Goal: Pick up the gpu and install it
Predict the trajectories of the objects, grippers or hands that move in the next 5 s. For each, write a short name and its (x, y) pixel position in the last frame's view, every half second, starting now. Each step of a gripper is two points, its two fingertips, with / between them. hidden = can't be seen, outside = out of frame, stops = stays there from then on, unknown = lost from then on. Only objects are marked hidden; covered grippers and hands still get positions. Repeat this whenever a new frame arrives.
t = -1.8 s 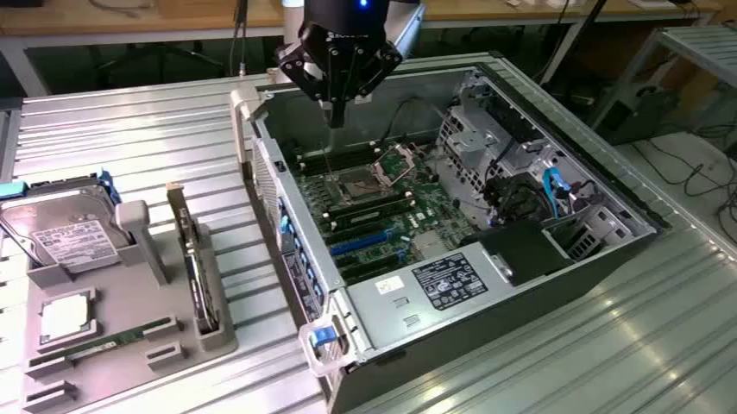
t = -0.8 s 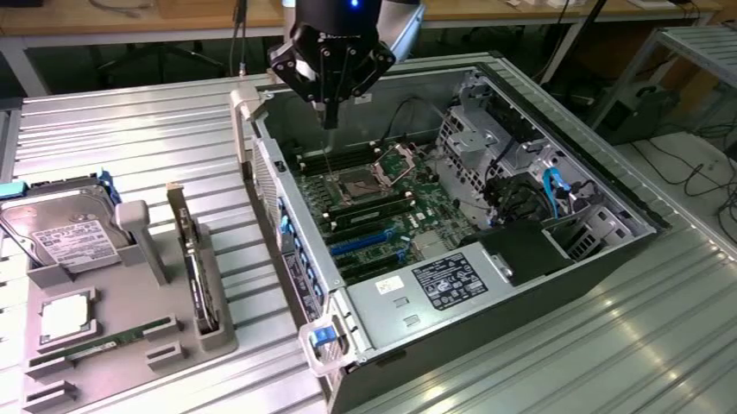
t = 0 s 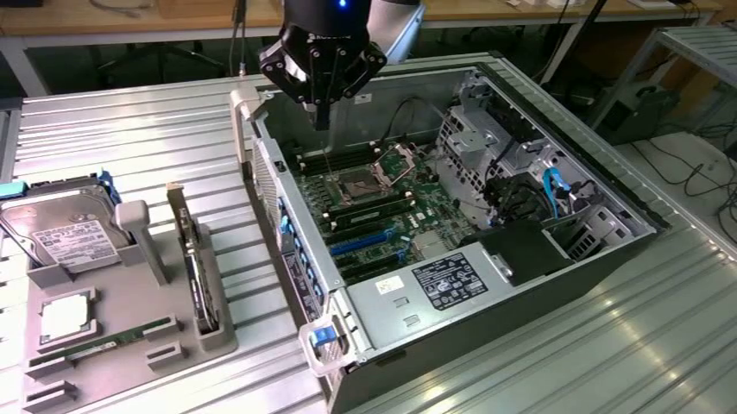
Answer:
gripper: (320, 124)/(320, 124) (317, 124)/(316, 124) (314, 125)/(314, 125) (312, 125)/(312, 125) (310, 125)/(310, 126) (308, 126)/(307, 126) (306, 126)/(305, 126) (303, 127)/(303, 127) (301, 127)/(301, 127) stops

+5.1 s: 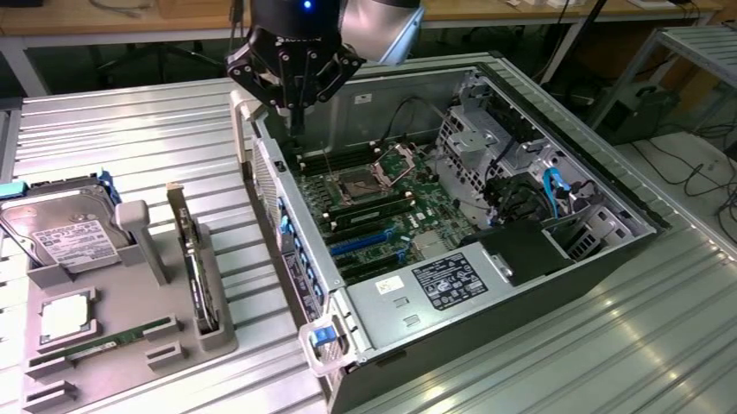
gripper: (296, 128)/(295, 128) (292, 129)/(291, 129) (287, 130)/(287, 130) (283, 131)/(283, 131) (279, 132)/(279, 132) (276, 132)/(275, 133) (272, 133)/(272, 133) (267, 134)/(267, 134) (264, 135)/(263, 135) (259, 136)/(259, 136) (256, 137)/(255, 137)

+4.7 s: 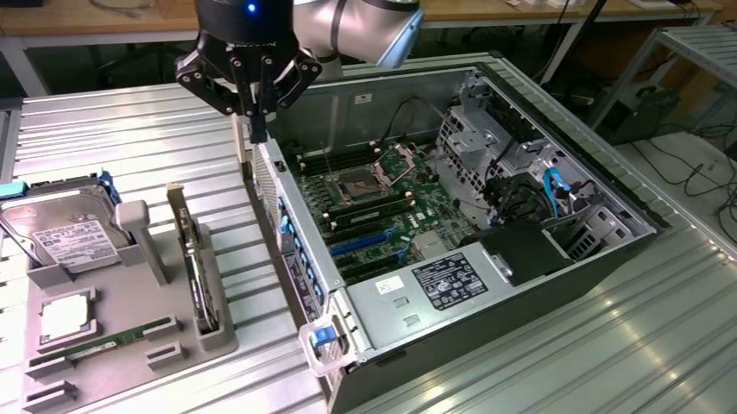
gripper: (258, 136)/(257, 137) (254, 137)/(253, 137) (248, 139)/(248, 139) (242, 141)/(241, 141) (237, 144)/(237, 144) (233, 148)/(232, 148) (225, 157)/(225, 157) (214, 164)/(213, 164) (199, 170)/(198, 171) (183, 176)/(182, 176) (168, 181)/(167, 181)

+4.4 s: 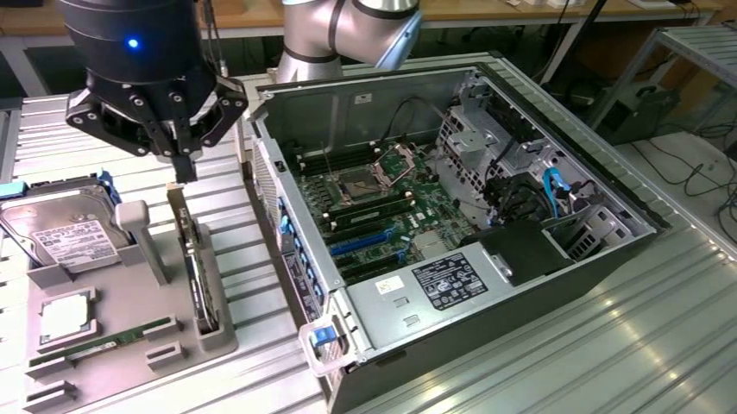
gripper: (185, 175)/(185, 176) (171, 180)/(170, 180) (153, 184)/(153, 184) (146, 186)/(145, 186) (146, 186)/(145, 186) (146, 186)/(145, 186) (148, 186)/(143, 187) (159, 184)/(131, 188) (172, 180)/(115, 189) (177, 177)/(108, 189) (182, 177)/(115, 191)

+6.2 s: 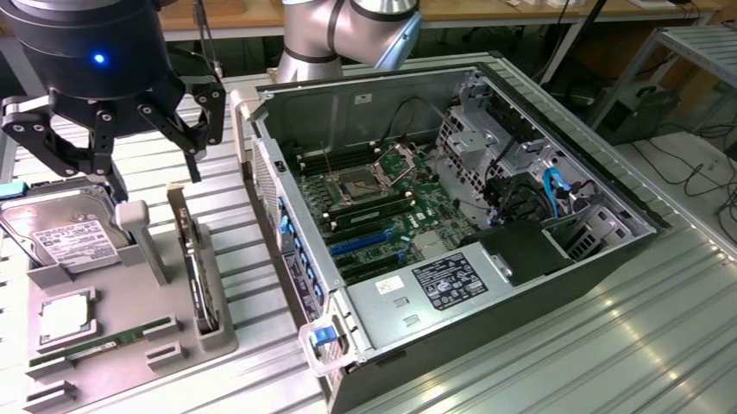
gripper: (191, 175)/(126, 192) (191, 176)/(126, 193) (192, 177)/(127, 194) (192, 179)/(127, 196) (193, 181)/(128, 198) (193, 183)/(130, 201) (195, 192)/(133, 210) (197, 201)/(135, 220) (199, 208)/(138, 226) (201, 214)/(141, 232) (203, 221)/(145, 239)

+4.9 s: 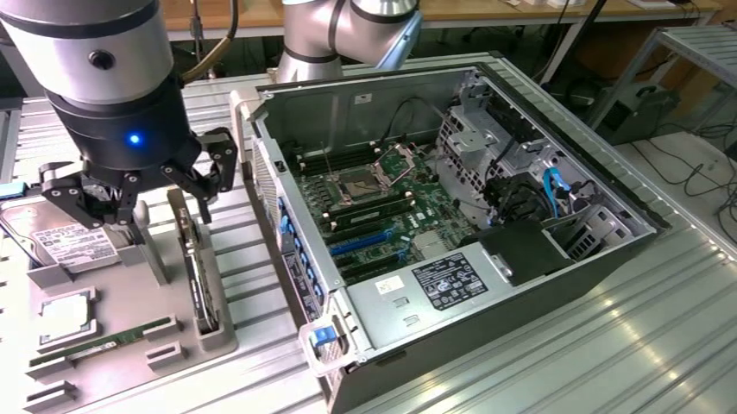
gripper: (203, 220)/(144, 238) (205, 225)/(147, 243) (206, 230)/(149, 248) (208, 235)/(152, 253) (209, 242)/(155, 259) (211, 246)/(157, 262) (212, 250)/(159, 266) (213, 255)/(161, 271) (214, 259)/(163, 274) (215, 263)/(165, 278) (217, 266)/(167, 281)

